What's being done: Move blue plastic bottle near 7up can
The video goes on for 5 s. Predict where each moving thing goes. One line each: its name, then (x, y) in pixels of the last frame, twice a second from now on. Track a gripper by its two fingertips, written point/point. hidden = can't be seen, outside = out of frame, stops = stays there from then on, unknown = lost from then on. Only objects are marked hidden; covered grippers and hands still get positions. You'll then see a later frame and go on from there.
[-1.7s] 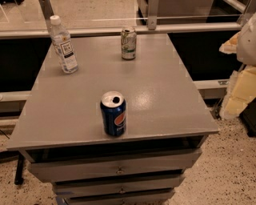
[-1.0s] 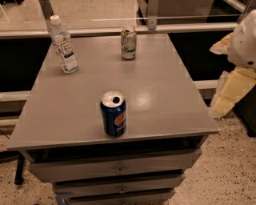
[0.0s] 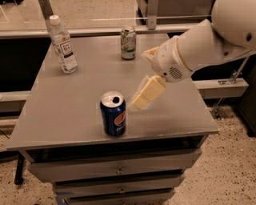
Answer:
blue Pepsi can: (114, 114) (109, 104) (104, 93) (101, 86) stops
robot gripper with yellow fingers: (132, 107)/(142, 55) (119, 104)/(135, 53) (106, 101)/(127, 50) (89, 96)/(115, 48) (72, 91)/(102, 47) (63, 87)/(95, 45) (61, 81)/(94, 41) (59, 74)/(92, 36) (58, 70)/(89, 34) (56, 68)/(87, 33) (52, 64)/(81, 33)

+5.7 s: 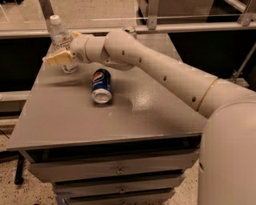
clear plastic bottle with white cap: (64, 45) (61, 46) (63, 45) (92, 40) (121, 35) (155, 34) (169, 47) (171, 59) (169, 56) (168, 52) (165, 48)
blue Pepsi can: (102, 86) (101, 86) (101, 86) (108, 87) (114, 87) (132, 87) (139, 88) (134, 89) (105, 89) (79, 90) (72, 90)
robot gripper with yellow fingers: (44, 60)/(71, 33) (48, 53)/(66, 37) (51, 49)/(67, 38) (80, 44)/(99, 33) (109, 39)/(131, 29) (142, 37)/(166, 26) (156, 49)/(179, 39) (158, 62)/(180, 53) (157, 58)/(179, 50) (155, 54)/(177, 46) (152, 50)/(174, 43)

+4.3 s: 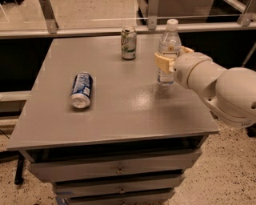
clear plastic bottle with white cap: (169, 54) (166, 49) (163, 46) (160, 42) (158, 35) (156, 35) (153, 36) (152, 37) stops
blue Pepsi can: (82, 90) (74, 90) (68, 90) (64, 91) stops
robot gripper with yellow fingers: (156, 55)/(178, 48) (153, 52)/(175, 44) (151, 49)/(172, 41) (149, 44)/(169, 37) (148, 36)/(167, 30) (146, 36)/(164, 31) (144, 36)/(161, 31) (142, 38)/(159, 32) (142, 38)/(160, 33) (140, 42)/(166, 35) (138, 45)/(173, 37)

